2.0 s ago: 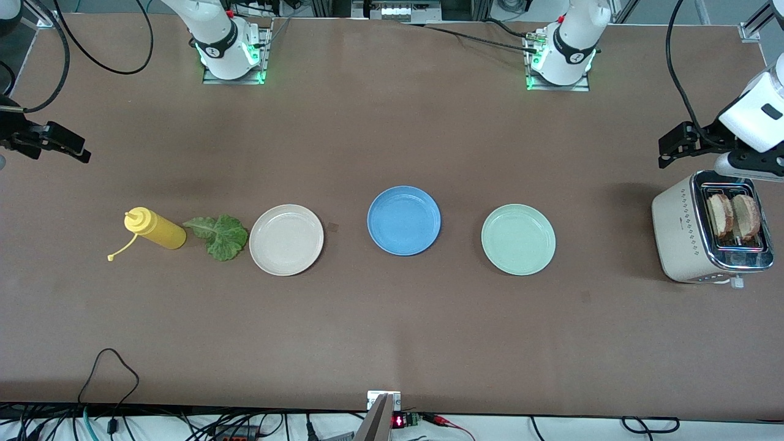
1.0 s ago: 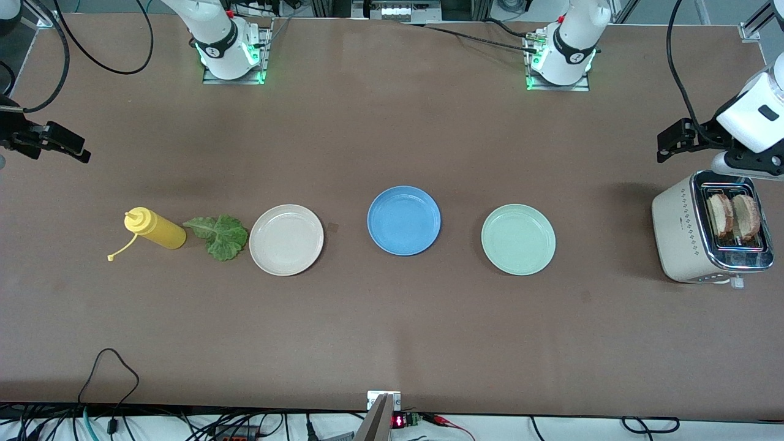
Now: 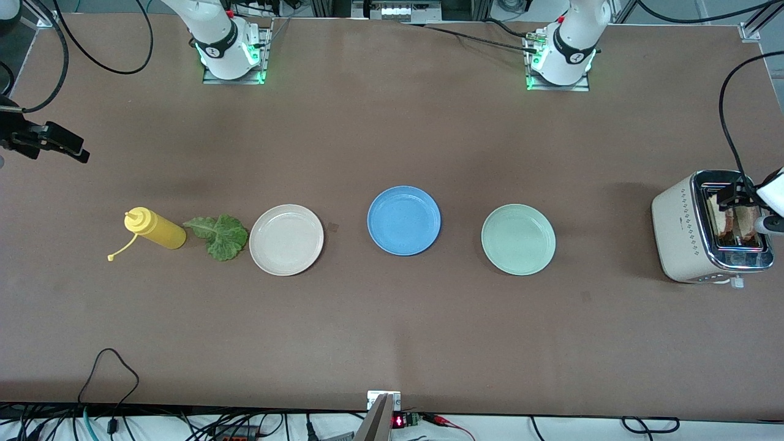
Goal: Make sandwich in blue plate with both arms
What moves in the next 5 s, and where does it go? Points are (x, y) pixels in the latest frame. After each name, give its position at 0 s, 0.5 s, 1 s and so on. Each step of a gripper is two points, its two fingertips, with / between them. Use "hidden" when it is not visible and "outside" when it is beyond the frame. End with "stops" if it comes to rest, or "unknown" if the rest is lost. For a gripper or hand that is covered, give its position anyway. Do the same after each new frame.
bread slice: (719, 217) (719, 217) (719, 217) (695, 211) (630, 189) hidden (396, 211) (395, 211) (396, 213) (398, 217) (403, 221)
robot's left gripper: (723, 207)/(770, 212) (708, 215)/(738, 219) (722, 216)/(726, 217) (718, 198)/(722, 199) (613, 169)/(616, 171) (479, 174)/(481, 176) (410, 203)/(412, 204) (404, 211)/(405, 212) (402, 213)/(404, 213) (408, 215)/(420, 221) (444, 207)/(470, 224)
robot's right gripper: (38, 155)/(84, 159) (38, 156)/(84, 159) (37, 156)/(83, 160) (37, 156)/(84, 160) (37, 157)/(83, 161) (41, 161)/(87, 164) (71, 175)/(116, 177) (168, 216)/(207, 210) (191, 244)/(223, 227) (201, 248)/(228, 227) (206, 248)/(231, 228)

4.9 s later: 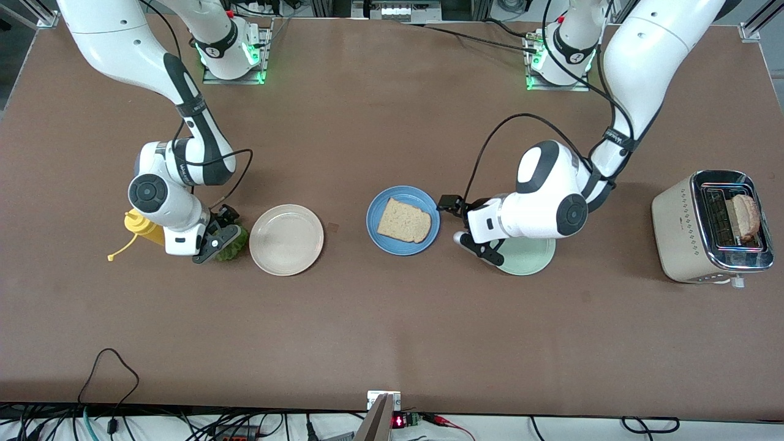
green lettuce leaf: (222, 238) (220, 239) (218, 241) (285, 236) (355, 231) (387, 227) (397, 229) (406, 228) (415, 227) stops
robot's left gripper: (439, 207)/(464, 224) (500, 211)/(532, 231) (564, 197)/(604, 215) (622, 186)/(671, 197) (655, 186)/(705, 189) (647, 173)/(696, 176) stops
robot's right gripper: (205, 247)/(230, 227) (216, 246)/(225, 238) (216, 243)/(219, 241) (306, 240)/(308, 237) (377, 235)/(378, 232) (404, 223)/(405, 221) (409, 234)/(409, 231) (414, 234)/(416, 221) (403, 248)/(411, 218) (351, 258)/(374, 231) (216, 274)/(254, 254)

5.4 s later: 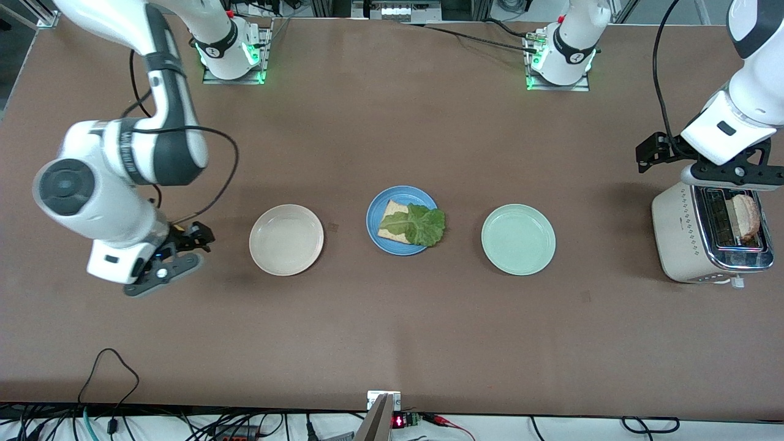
yellow mustard bottle: (156, 228) (156, 228) (156, 228) (156, 228) (156, 228) (156, 228) (156, 228) (155, 228) (158, 234) (201, 239) (268, 238)
robot's left gripper: (642, 169)/(693, 172) (641, 168)/(692, 171) (642, 166)/(693, 170) (644, 165)/(695, 168) (648, 159)/(700, 162) stops
robot's right gripper: (164, 269)/(205, 250) (90, 257)/(123, 232) (91, 234)/(113, 203) (116, 227)/(134, 197) (133, 235)/(150, 205) (139, 242)/(157, 212) (144, 243)/(161, 213) (151, 247)/(168, 219) (162, 245)/(172, 227) (200, 261)/(205, 244) (281, 248)/(285, 233)

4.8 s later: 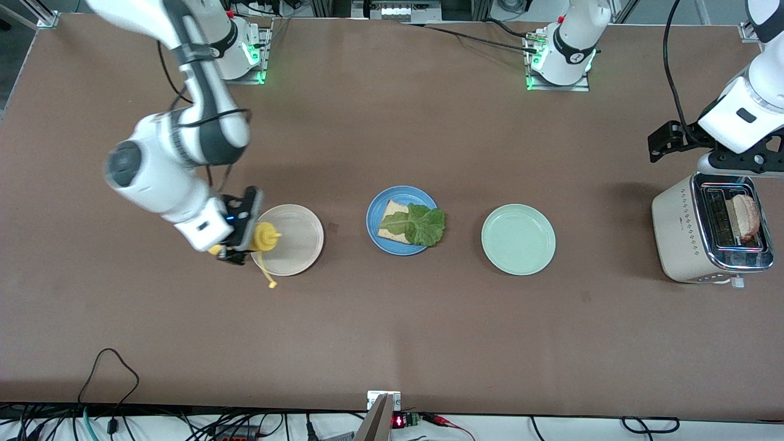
yellow mustard bottle: (245, 240) (294, 235) (324, 242) (333, 236) (342, 228) (343, 228) (315, 236) (254, 252) (200, 265) (167, 257) (147, 246)
robot's left gripper: (653, 158)/(705, 160) (653, 158)/(705, 160) (653, 158)/(704, 160) (653, 158)/(704, 160) (653, 158)/(704, 160) (653, 158)/(704, 160) (653, 158)/(705, 160) (654, 158)/(705, 160) (654, 158)/(706, 160) (660, 156)/(710, 157) (737, 190)/outside
robot's right gripper: (252, 253)/(256, 238) (309, 248)/(311, 233) (338, 253)/(338, 240) (343, 248)/(341, 235) (349, 241)/(346, 228) (350, 241)/(347, 228) (334, 252)/(333, 238) (261, 268)/(264, 251) (204, 282)/(208, 266) (179, 273)/(186, 257) (157, 258)/(166, 244)

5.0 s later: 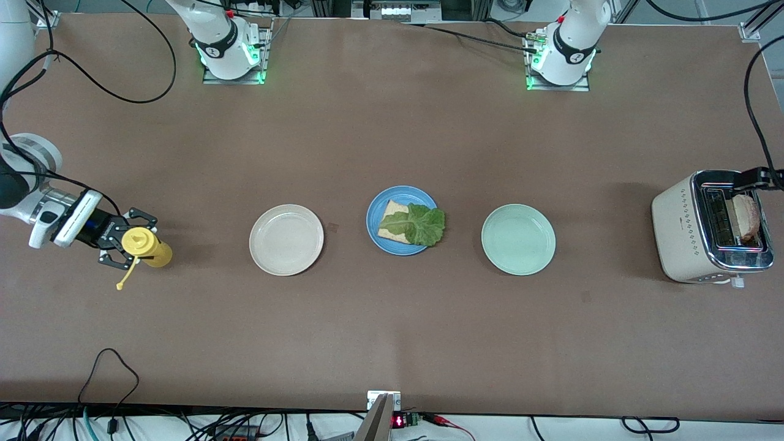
bread slice: (744, 217) (744, 217) (744, 217) (707, 207) (646, 192) (496, 178) (414, 199) (401, 213) stops
yellow mustard bottle: (147, 246) (150, 241) (158, 234) stops
robot's left gripper: (736, 189)/outside (736, 215)/(778, 220) (742, 218)/(756, 219) (753, 209)/(760, 210) (664, 181)/(670, 184) (503, 175)/(505, 178) (423, 200)/(425, 201) (414, 212)/(416, 214) (424, 216)/(437, 228) (468, 200)/(488, 221) (545, 163)/(577, 183)
robot's right gripper: (158, 259)/(166, 244) (160, 252)/(169, 239) (164, 247)/(172, 234) (172, 242)/(180, 229) (169, 241)/(177, 228) (153, 247)/(171, 219) (110, 240)/(127, 207) (86, 227)/(112, 196) (126, 230)/(162, 214) (100, 207)/(143, 205) (14, 185)/(60, 192)

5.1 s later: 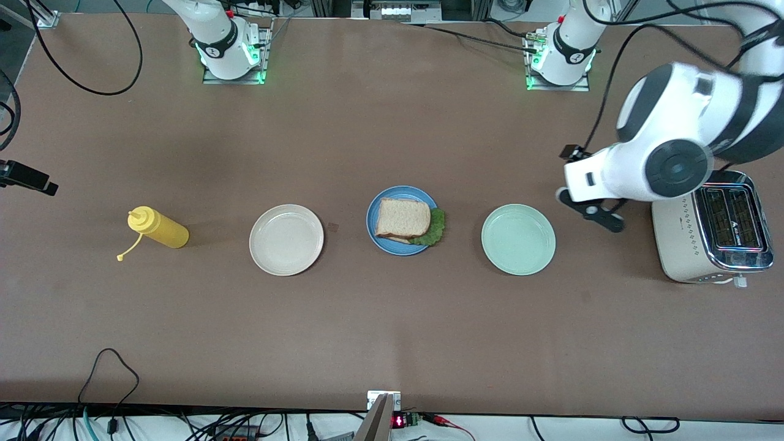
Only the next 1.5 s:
robot's left gripper: (570, 160)/(607, 180) (646, 168)/(698, 179) (656, 144)/(708, 152) unknown
robot's right gripper: (8, 183)/(53, 191) (32, 166)/(77, 172) (31, 157)/(76, 162) unknown

